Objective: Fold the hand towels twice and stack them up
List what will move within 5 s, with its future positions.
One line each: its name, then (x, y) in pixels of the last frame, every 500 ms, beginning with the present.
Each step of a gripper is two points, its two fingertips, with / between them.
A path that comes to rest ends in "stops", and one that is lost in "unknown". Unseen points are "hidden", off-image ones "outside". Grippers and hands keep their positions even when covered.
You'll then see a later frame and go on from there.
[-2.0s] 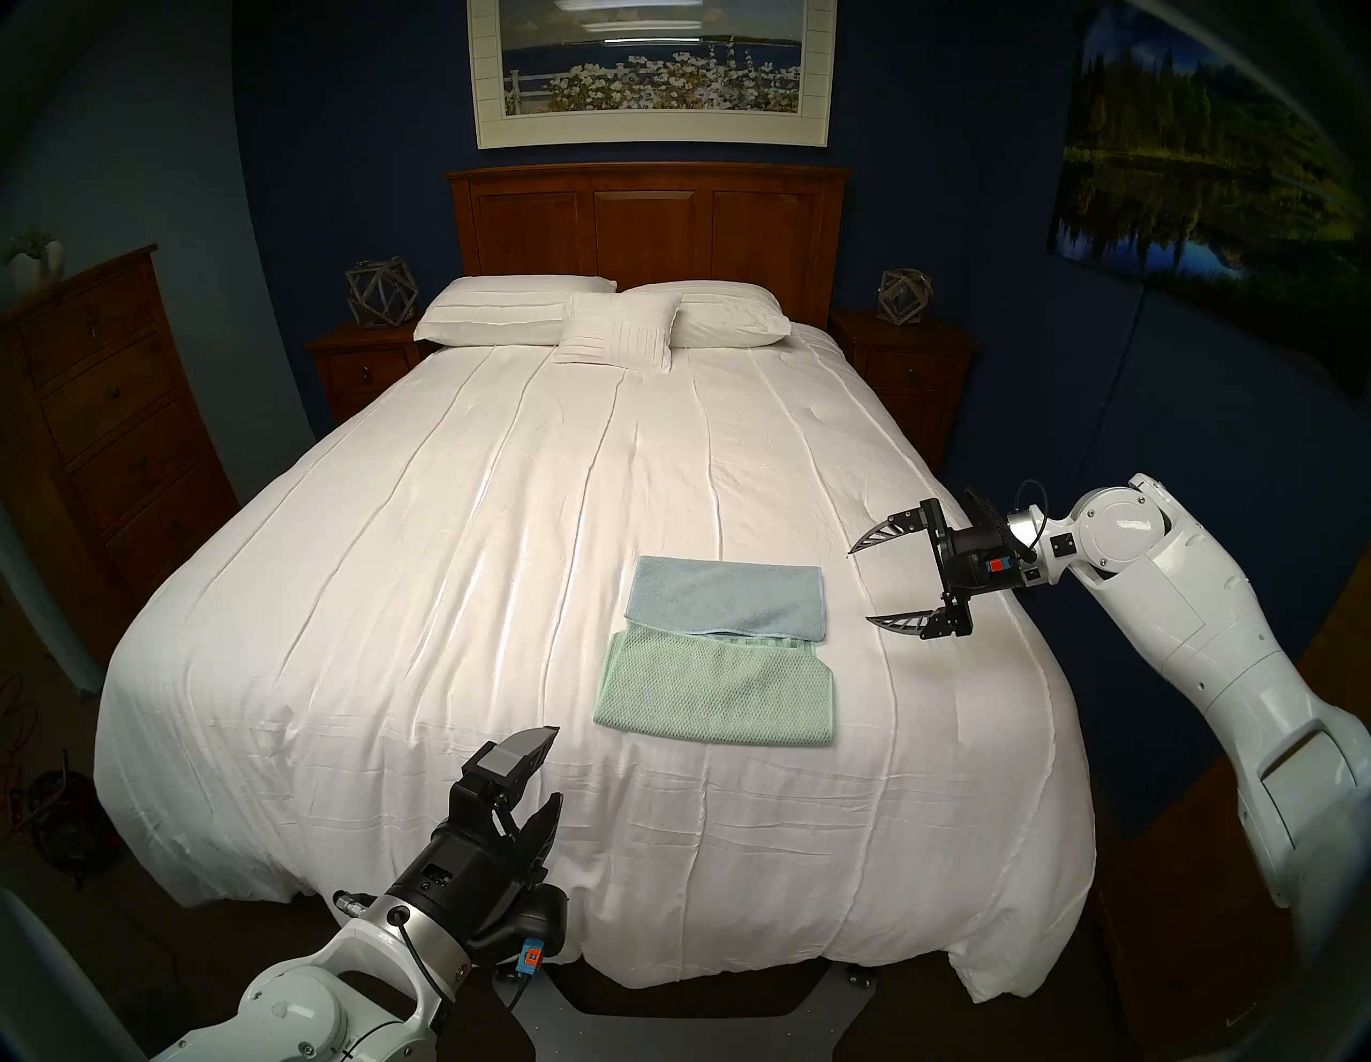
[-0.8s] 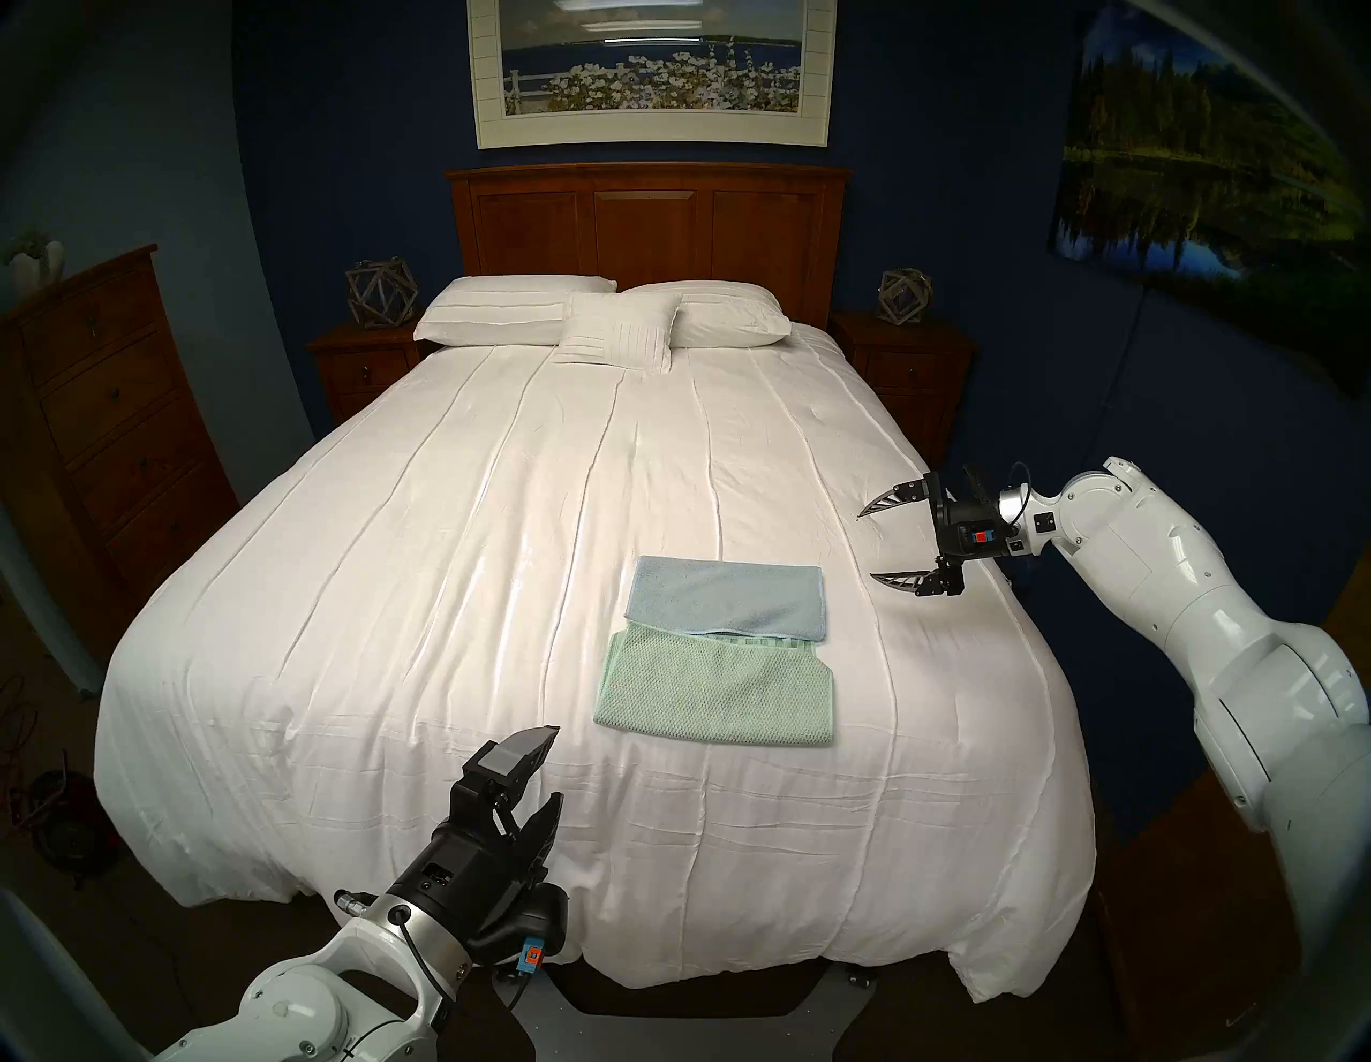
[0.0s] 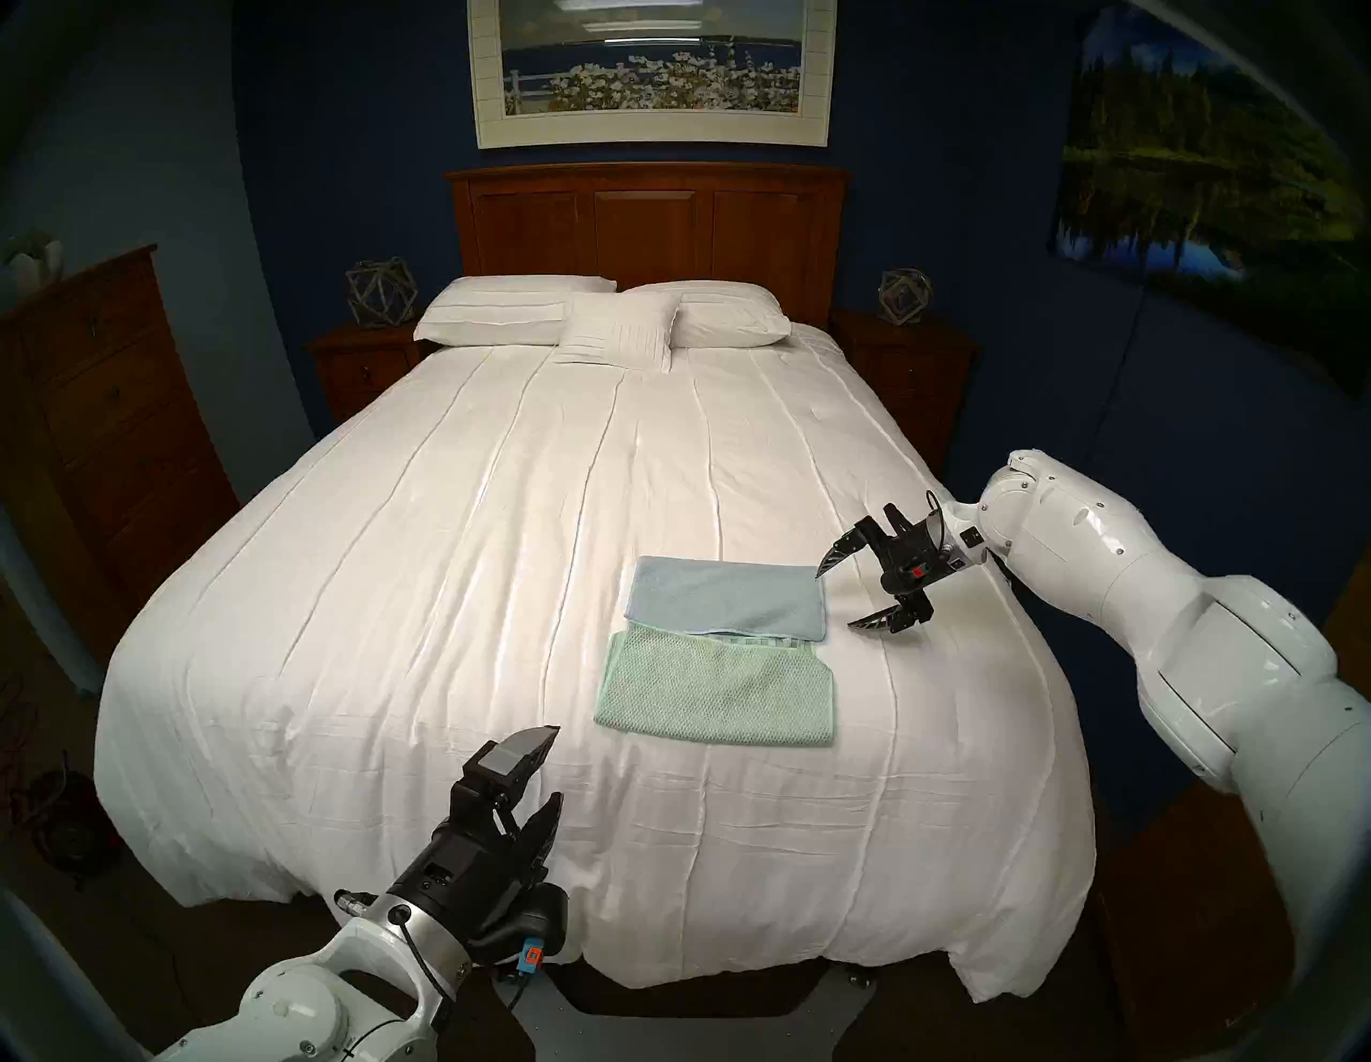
blue hand towel: (726, 599) (726, 599) (726, 599) (719, 598) (707, 596) (692, 593) (681, 593) (675, 597) stops
robot's right gripper: (817, 578)/(848, 625) (798, 573)/(831, 619) (792, 577)/(824, 622) (801, 594)/(810, 606) (775, 579)/(779, 583) (714, 565)/(718, 568) (661, 574)/(665, 576) (650, 591)/(657, 596) (637, 588)/(644, 594) (619, 570)/(657, 603) (713, 545)/(752, 585)

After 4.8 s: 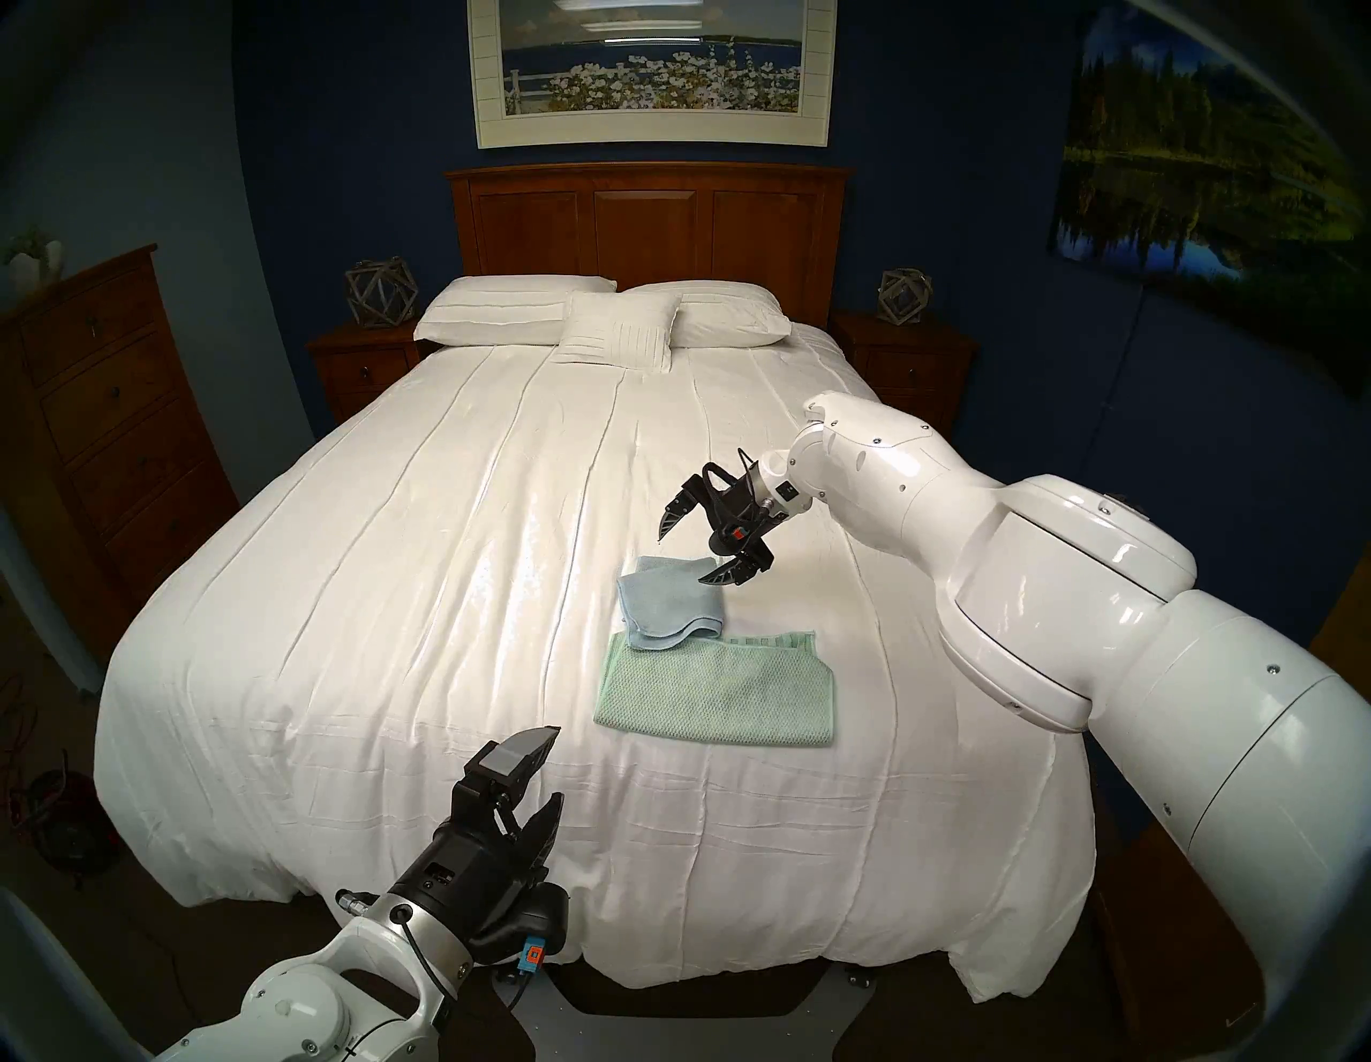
robot's right gripper: (658, 541)/(698, 582) (778, 556)/(815, 596) (794, 548)/(829, 591) (790, 560)/(823, 605) (776, 566)/(806, 613) (774, 554)/(801, 603) (793, 589)/(819, 639) (791, 587)/(814, 639) (801, 605)/(826, 658) (794, 614)/(819, 669) (805, 661)/(834, 717)

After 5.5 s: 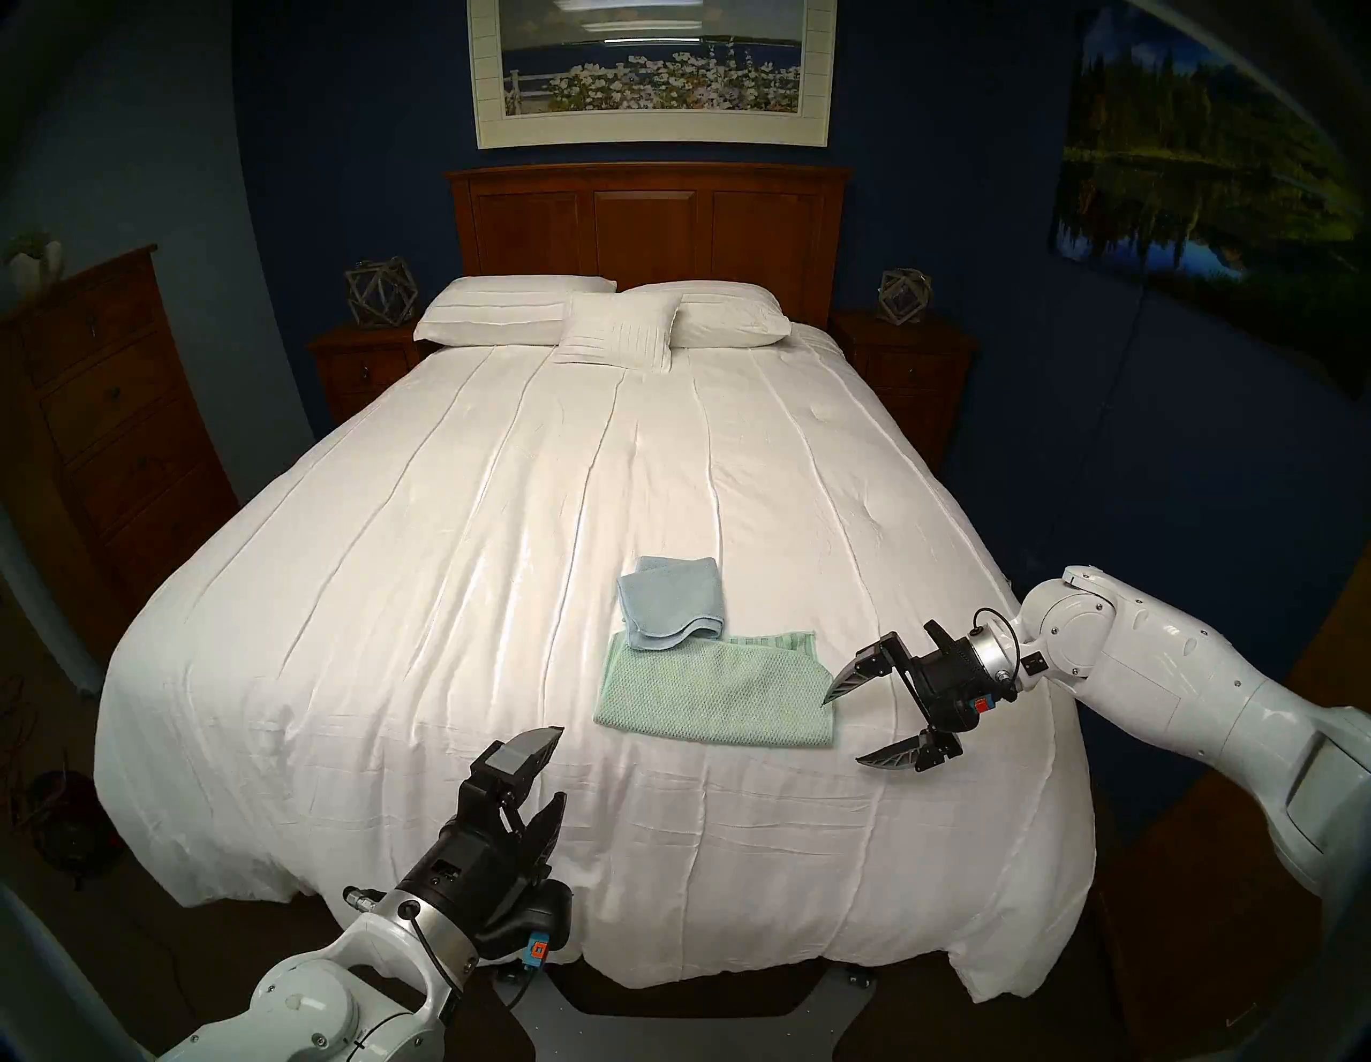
green hand towel: (716, 689) (716, 689) (716, 689) (716, 689) (716, 689) (716, 689) (714, 689) (709, 689) (677, 685) (662, 682) (653, 681)
robot's right gripper: (823, 705)/(858, 761) (811, 707)/(850, 764) (831, 736)/(881, 776) (840, 711)/(895, 726) (796, 694)/(847, 705) (782, 693)/(830, 701) (769, 705)/(814, 710) (775, 701)/(789, 701) (713, 670)/(717, 670) (642, 676)/(644, 675) (624, 679)/(630, 677)

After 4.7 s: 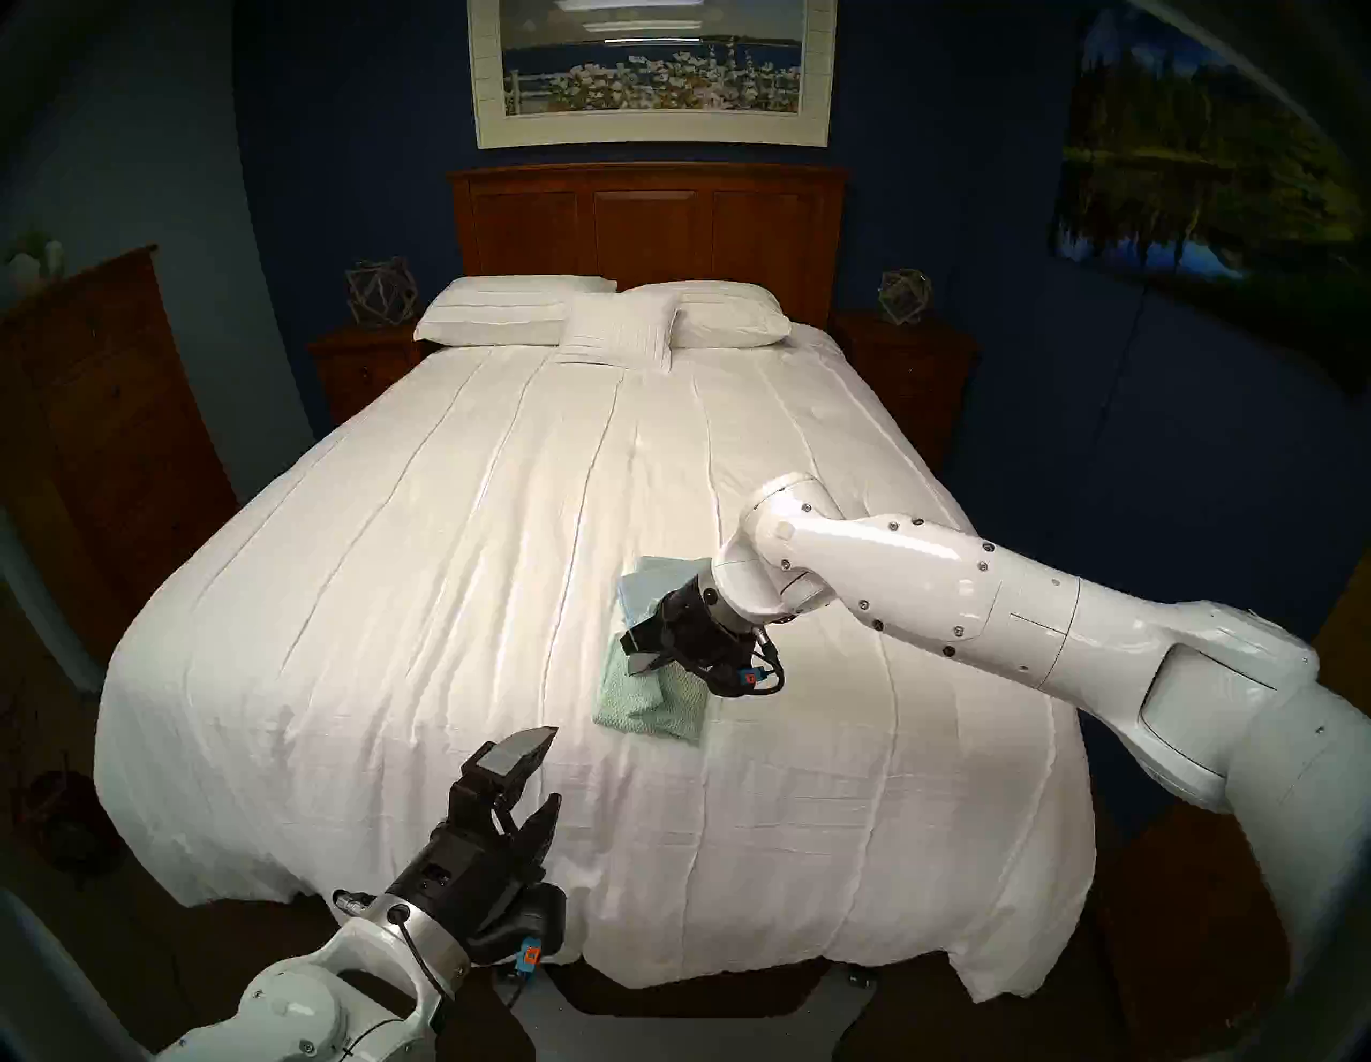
green hand towel: (655, 681) (651, 681) (647, 677) (649, 677) (649, 677) (649, 677) (647, 678) (642, 680) (636, 651) (627, 602) (619, 552)
robot's right gripper: (631, 673)/(634, 673) (615, 680)/(630, 676) (578, 674)/(631, 663) (672, 694)/(721, 682) (702, 698)/(750, 688) (685, 672)/(734, 668) (663, 675)/(714, 672) (640, 678)/(691, 673) (656, 701)/(670, 698) (639, 635)/(641, 635) (631, 546)/(633, 546)

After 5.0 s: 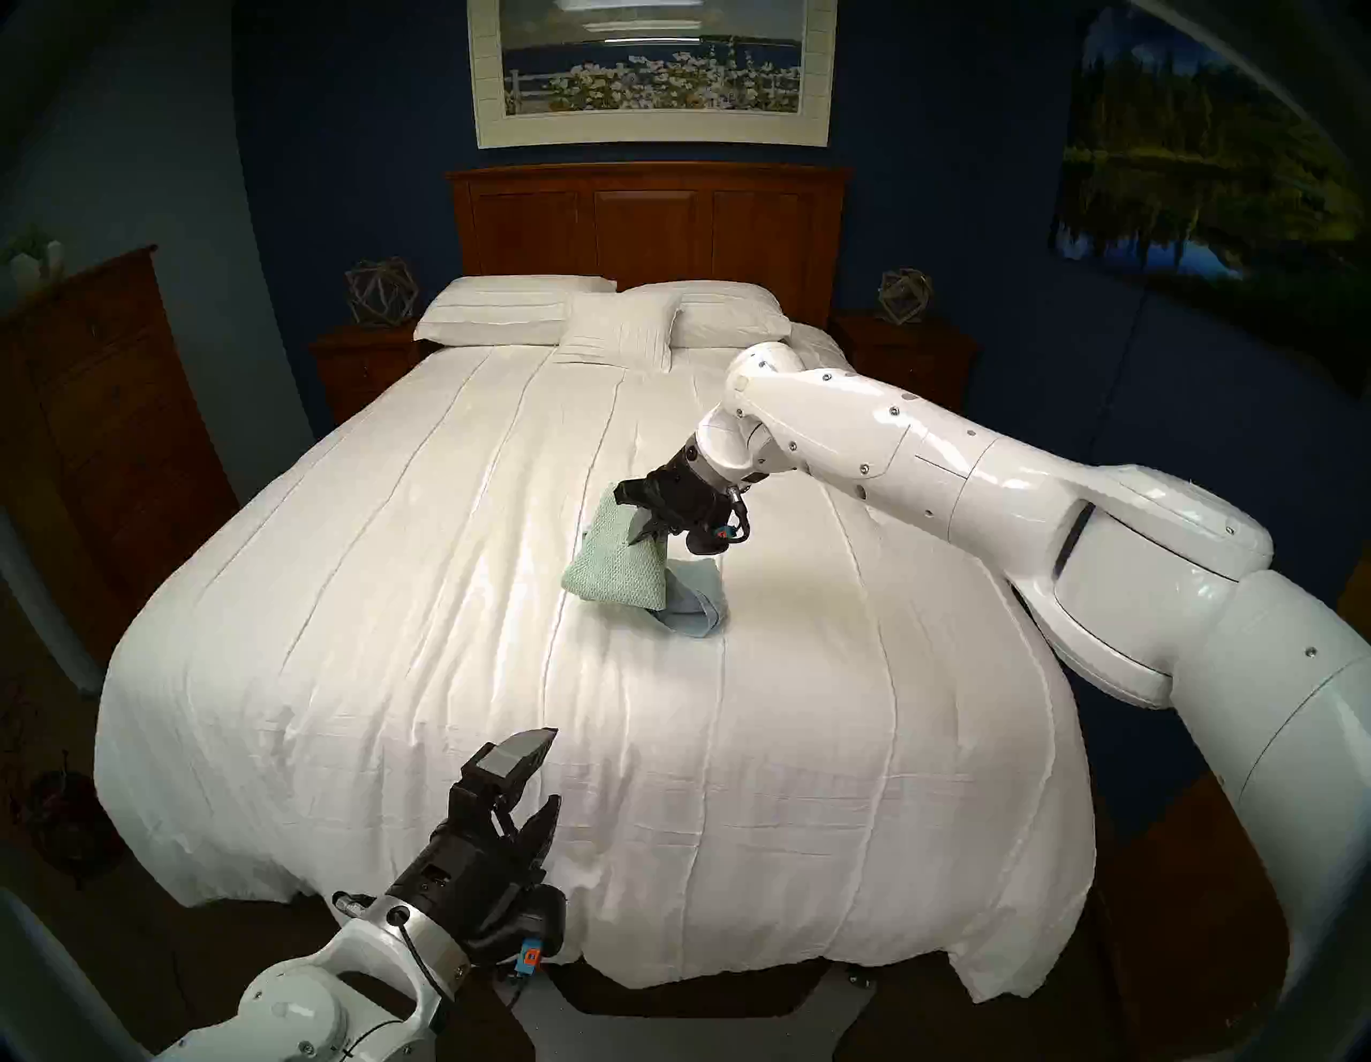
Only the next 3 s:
green hand towel: (619, 552) (622, 552) (626, 551) (641, 573) (672, 609) (688, 614) (689, 614)
robot's right gripper: (631, 546)/(633, 546) (598, 572)/(600, 573) (600, 543)/(601, 543) (648, 564)/(650, 564) (707, 611)/(709, 611) (703, 616)/(725, 614) (726, 616)/(768, 609)

